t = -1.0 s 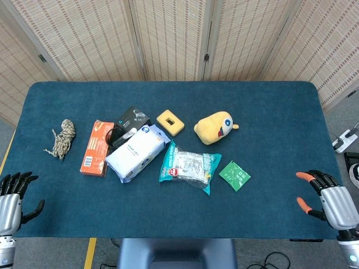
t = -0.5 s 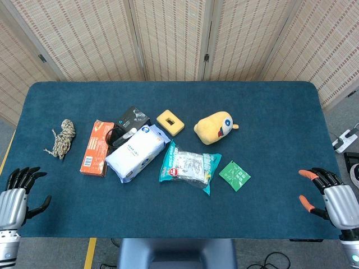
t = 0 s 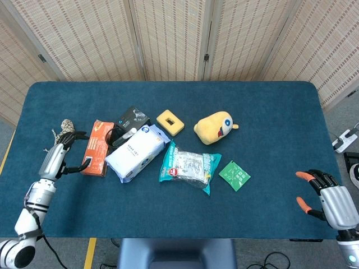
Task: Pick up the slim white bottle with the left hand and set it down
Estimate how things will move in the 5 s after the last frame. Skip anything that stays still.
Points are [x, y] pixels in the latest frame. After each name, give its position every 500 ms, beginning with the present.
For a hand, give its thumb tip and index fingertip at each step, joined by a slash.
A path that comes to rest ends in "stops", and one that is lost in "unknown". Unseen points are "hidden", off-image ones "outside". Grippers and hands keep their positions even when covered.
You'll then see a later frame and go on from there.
slim white-capped bottle: [125, 137] [125, 137] [125, 137] [125, 137] [125, 137] [125, 137] [122, 134] [104, 125] [85, 122] [96, 128] [106, 127]
left robot hand: [90, 160]/[88, 138] [111, 145]/[118, 121] [123, 141]/[126, 124] [129, 140]/[128, 127] [128, 140]/[127, 128] [128, 140]/[127, 129] [124, 137]/[123, 125] [104, 128]/[103, 117] [86, 125]/[86, 117] [96, 131]/[97, 123] [104, 129]/[106, 121]

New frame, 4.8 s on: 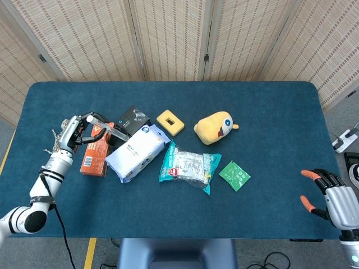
slim white-capped bottle: [108, 128] [104, 126] [100, 123] [95, 124] [95, 121] [94, 121] [97, 121] [101, 122] [109, 127] [115, 132] [108, 136]
left robot hand: [105, 129]/[107, 122] [101, 127]/[104, 119] [98, 124]/[101, 116] [95, 126]/[96, 117] [94, 123]/[96, 114] [93, 123]/[94, 114] [96, 124]/[96, 114] [100, 122]/[102, 114] [108, 128]/[109, 118] [115, 135]/[114, 121] [106, 136]/[104, 112]

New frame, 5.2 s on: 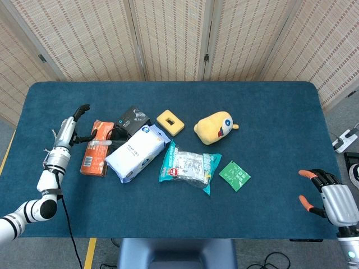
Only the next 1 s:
left robot hand: [96, 131]/[89, 107] [54, 138]/[47, 115] [45, 175]/[42, 152]
right robot hand: [300, 196]/[299, 172] [297, 194]/[294, 169] [293, 192]/[290, 167]

